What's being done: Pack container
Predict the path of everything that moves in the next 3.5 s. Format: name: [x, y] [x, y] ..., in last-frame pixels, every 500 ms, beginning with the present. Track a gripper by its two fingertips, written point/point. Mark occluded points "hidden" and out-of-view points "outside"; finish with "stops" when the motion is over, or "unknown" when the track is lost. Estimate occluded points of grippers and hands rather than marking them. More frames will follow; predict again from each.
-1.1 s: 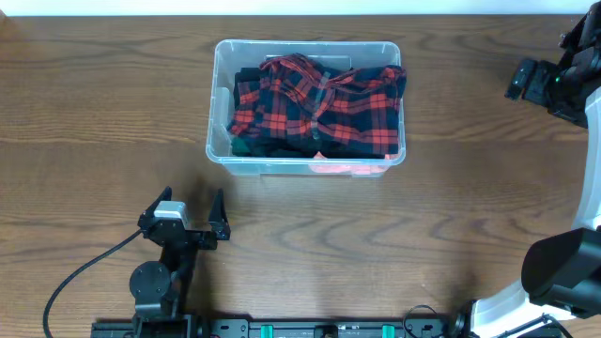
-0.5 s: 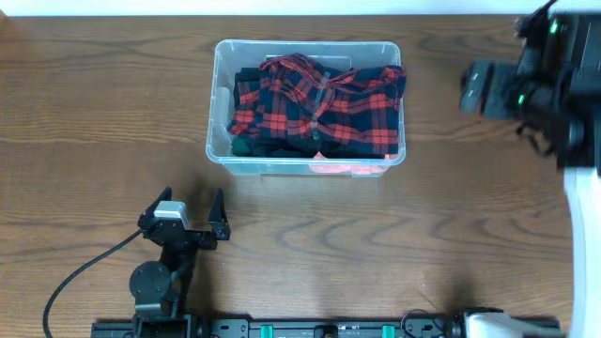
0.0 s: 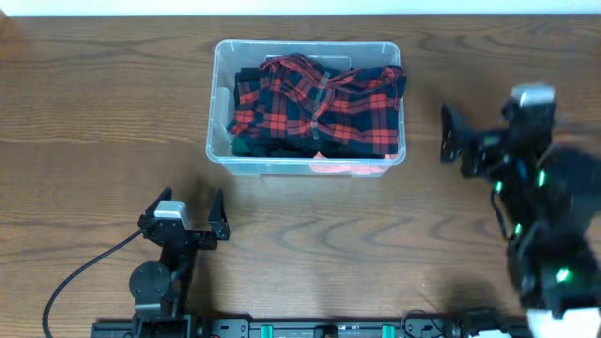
robot's right gripper: [445, 110]/[507, 102] [428, 170]/[485, 159] [420, 187]/[473, 176] [419, 194]/[470, 184] stops

